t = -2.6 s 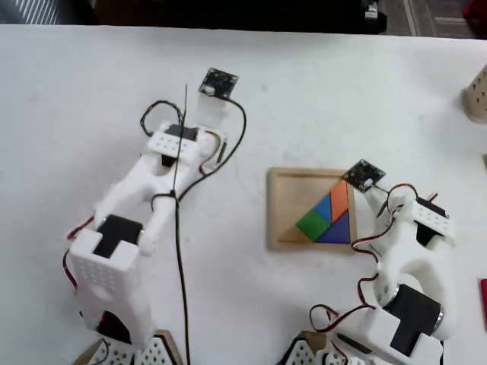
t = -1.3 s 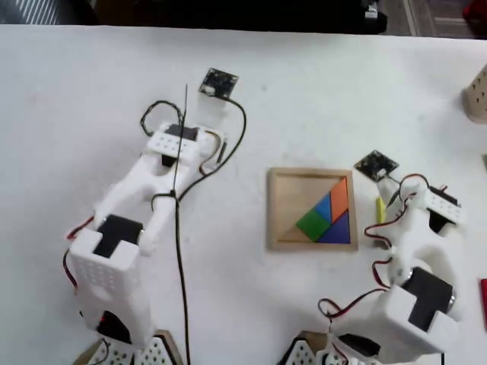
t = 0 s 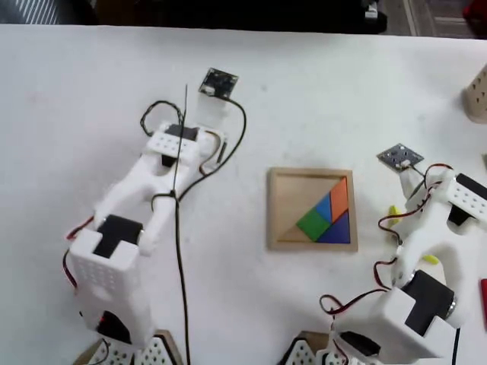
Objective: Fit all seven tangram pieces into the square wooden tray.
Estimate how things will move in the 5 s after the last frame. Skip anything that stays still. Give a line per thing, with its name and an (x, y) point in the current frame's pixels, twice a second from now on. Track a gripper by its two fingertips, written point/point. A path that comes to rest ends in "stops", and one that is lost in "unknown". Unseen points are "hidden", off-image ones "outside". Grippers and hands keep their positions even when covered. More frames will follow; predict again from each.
large yellow triangle: (415, 231) (420, 232) (425, 232) (380, 227) (323, 220) (300, 218) (284, 216) (278, 215) stops
left gripper: (190, 164)/(202, 169) (190, 164)/(202, 169) (190, 164)/(202, 169) (185, 162)/(198, 167) (179, 160)/(191, 164) (178, 160)/(190, 163) (178, 160)/(190, 163) (187, 167)/(199, 171) (205, 182)/(217, 187) (224, 189)/(236, 196) (241, 201)/(251, 209)
right gripper: (405, 230)/(420, 238) (412, 227)/(426, 235) (420, 224)/(431, 232) (375, 214)/(391, 219) (317, 202)/(340, 203) (308, 201)/(331, 201) (310, 201)/(334, 201) (320, 211)/(341, 211) (312, 224)/(331, 222) (301, 224)/(321, 221) (295, 223)/(315, 220)

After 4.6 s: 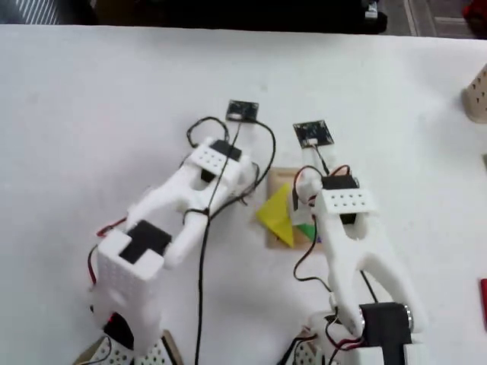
large yellow triangle: (278, 215) (280, 216) (280, 219) (277, 224) (274, 230) (274, 229) (271, 225) (269, 224) (270, 225) (273, 224) (273, 223)
left gripper: (228, 190)/(240, 198) (244, 203)/(254, 211) (252, 214)/(261, 222) (245, 219)/(254, 227) (239, 224)/(247, 233) (243, 227)/(251, 235) (248, 227)/(256, 236) (248, 227)/(256, 236) (248, 227)/(256, 236) (246, 224)/(254, 233) (237, 210)/(247, 217)
right gripper: (299, 224)/(319, 221) (294, 223)/(314, 220) (290, 223)/(309, 219) (286, 222)/(305, 219) (282, 222)/(301, 219) (280, 218)/(299, 215) (284, 220)/(303, 217) (286, 221)/(305, 217) (284, 217)/(304, 214) (282, 213)/(301, 210) (282, 212)/(301, 210)

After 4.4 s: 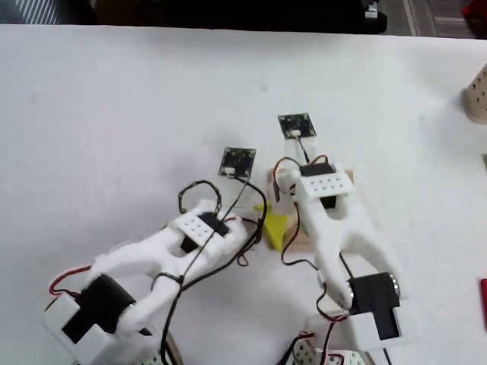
large yellow triangle: (273, 224) (273, 224) (273, 223) (275, 224) (276, 233) (275, 246) (264, 245) (264, 239) (264, 234) stops
left gripper: (248, 227)/(256, 236) (239, 213)/(248, 220) (230, 198)/(240, 204) (244, 207)/(253, 214) (254, 215)/(262, 223) (260, 223)/(268, 230) (256, 220)/(264, 227) (261, 228)/(269, 236) (266, 237)/(274, 245) (268, 240)/(275, 249) (252, 238)/(260, 247)
right gripper: (282, 213)/(301, 211) (282, 212)/(301, 210) (282, 211)/(301, 209) (284, 213)/(304, 211) (286, 214)/(305, 212) (288, 214)/(306, 212) (287, 214)/(305, 211) (294, 216)/(312, 214) (300, 219)/(320, 217) stops

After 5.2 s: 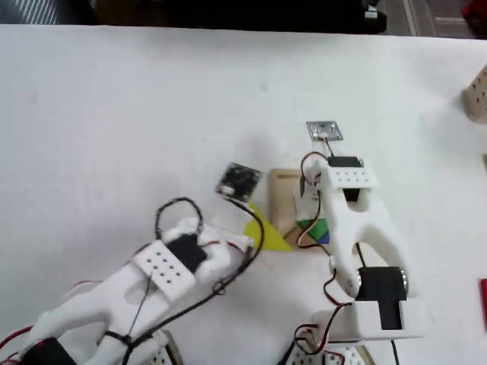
large yellow triangle: (264, 232) (269, 232) (283, 233) (306, 236) (303, 236) (299, 235) (290, 237) (285, 237) (285, 233) (285, 230) (290, 220)
left gripper: (242, 237)/(250, 246) (249, 227)/(257, 237) (265, 225)/(273, 234) (288, 228)/(295, 238) (233, 191)/(244, 198) (184, 167)/(196, 172) (166, 161)/(178, 164) stops
right gripper: (303, 221)/(323, 219) (303, 221)/(323, 219) (307, 220)/(326, 219) (321, 216)/(340, 217) (314, 227)/(332, 226) (308, 244)/(325, 240) (306, 249)/(320, 243) (303, 247)/(316, 240) (297, 247)/(310, 240) (291, 247)/(304, 240) (295, 237)/(307, 230)

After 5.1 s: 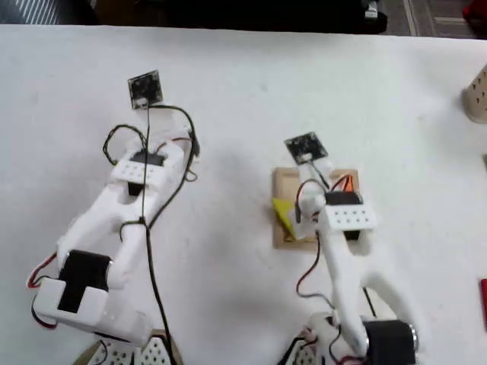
large yellow triangle: (291, 217) (304, 186) (314, 182) (320, 187) (320, 188) (324, 192) (316, 194) (307, 195) (306, 195) (320, 198) (313, 198)
right gripper: (297, 233)/(309, 227) (304, 202)/(317, 197) (310, 193)/(322, 189) (327, 204)/(339, 204) (339, 205)/(351, 207) (339, 191)/(351, 193) (333, 195)/(346, 197) (324, 198)/(337, 198) (316, 194)/(330, 194) (326, 197)/(339, 198) (320, 195)/(333, 195)

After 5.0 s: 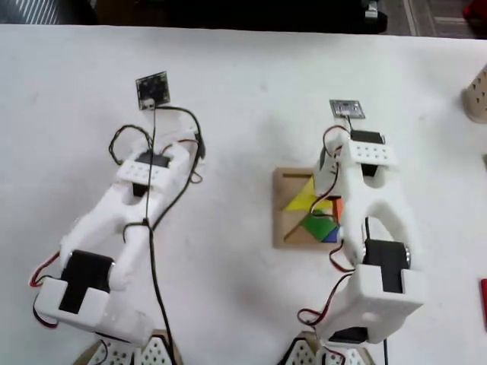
large yellow triangle: (313, 198) (312, 196) (309, 196) (305, 189) (304, 187) (304, 183) stops
left gripper: (172, 163)/(184, 166) (183, 165)/(195, 170) (187, 166)/(199, 171) stops
right gripper: (320, 195)/(333, 195) (323, 207)/(336, 208) (314, 211)/(327, 211) (301, 208)/(315, 206) (299, 206)/(313, 204) (305, 205)/(319, 203) (314, 207)/(328, 206) (322, 209)/(336, 209) (325, 214)/(339, 215) (329, 215)/(342, 217) (326, 206)/(340, 208)

